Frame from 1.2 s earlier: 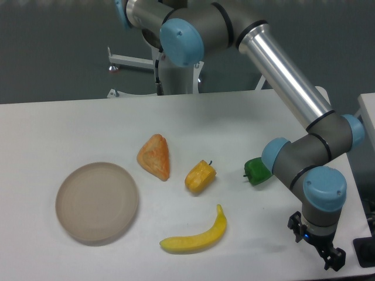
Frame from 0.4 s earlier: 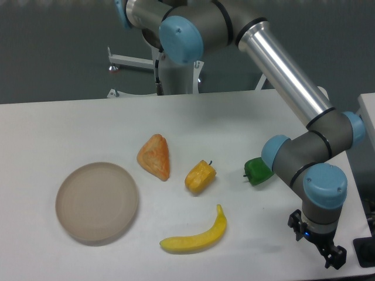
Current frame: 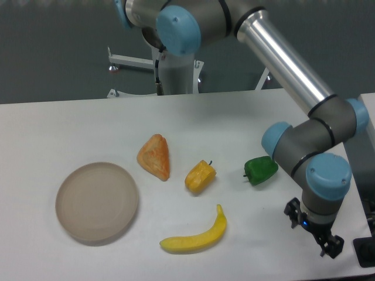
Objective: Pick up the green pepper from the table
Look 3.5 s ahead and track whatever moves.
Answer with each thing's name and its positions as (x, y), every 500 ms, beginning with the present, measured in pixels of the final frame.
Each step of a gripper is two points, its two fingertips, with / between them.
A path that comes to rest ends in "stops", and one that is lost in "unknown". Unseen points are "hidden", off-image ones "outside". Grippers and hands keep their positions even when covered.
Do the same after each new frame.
gripper: (324, 252)/(297, 227) (308, 214)/(284, 188) (299, 182)/(278, 157) (286, 171)/(267, 147) (279, 173)/(260, 149) (276, 174)/(257, 151) (272, 171)/(263, 161) (277, 173)/(269, 165)

